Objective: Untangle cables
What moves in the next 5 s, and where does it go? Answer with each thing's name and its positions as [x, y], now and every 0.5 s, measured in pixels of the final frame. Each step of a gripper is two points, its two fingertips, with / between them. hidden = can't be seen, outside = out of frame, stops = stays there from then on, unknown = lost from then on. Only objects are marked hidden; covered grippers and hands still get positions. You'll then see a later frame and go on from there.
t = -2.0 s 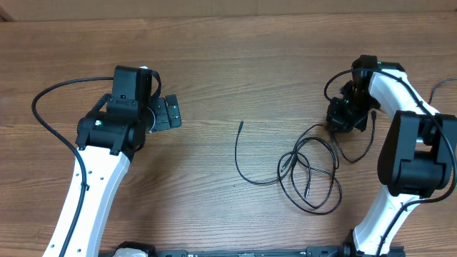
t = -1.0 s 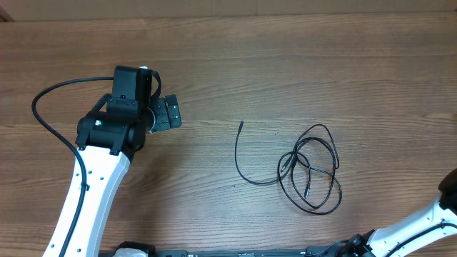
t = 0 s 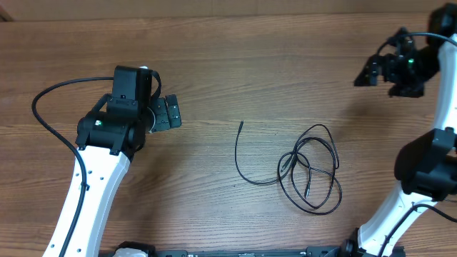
black cable with silver USB plug: [287, 155] [287, 155] [289, 148] [293, 112] [320, 79] [375, 66] [407, 70] [423, 73] [423, 76] [419, 83] [414, 87]
looped black cable: [310, 176] [310, 176] [310, 174] [293, 162] [288, 151] [307, 146] stops
robot's right gripper: [358, 84]/[389, 93] [310, 133]/[342, 133] [322, 142]/[322, 142] outside outside outside outside outside outside [419, 55]/[449, 77] [378, 59]/[407, 77]

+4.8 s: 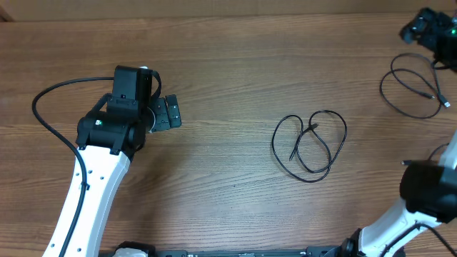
looped black cable: [309, 146] [309, 146] [309, 146] [309, 146] [300, 144] [333, 104] [393, 106] hidden [453, 175] [446, 161] [444, 158]
robot's right gripper: [401, 35]/[436, 57] [359, 92]/[399, 111] [325, 140]/[356, 156] [311, 143]/[336, 157] [307, 141]/[320, 148] [333, 92]/[333, 92] outside outside outside outside [328, 92]/[361, 99]

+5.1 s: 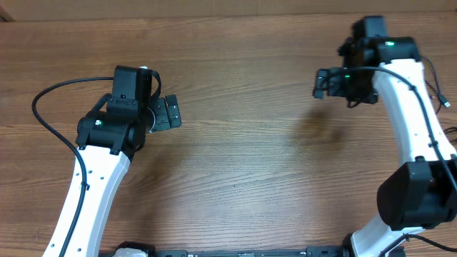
robot's left gripper: [134, 115]/[173, 108] [134, 115]/[173, 108] [132, 116]/[172, 109] [130, 107]/[167, 102] [119, 140]/[154, 136] [122, 152]/[159, 147] [119, 152]/[157, 147] stops
robot's right gripper: [315, 93]/[351, 97] [291, 88]/[326, 92] [290, 88]/[325, 92] [290, 88]/[325, 92] [290, 88]/[325, 92] [290, 88]/[325, 92] [290, 88]/[325, 92] [290, 88]/[325, 92] [290, 84]/[324, 88] [298, 66]/[334, 67] [315, 116]/[350, 110]

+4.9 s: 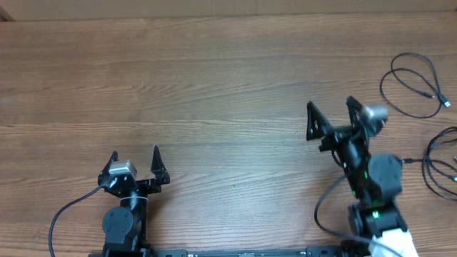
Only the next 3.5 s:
robot's right gripper: [312, 105]/[347, 100] [319, 136]/[353, 129] [330, 142]/[364, 143] [335, 143]/[374, 142] stops

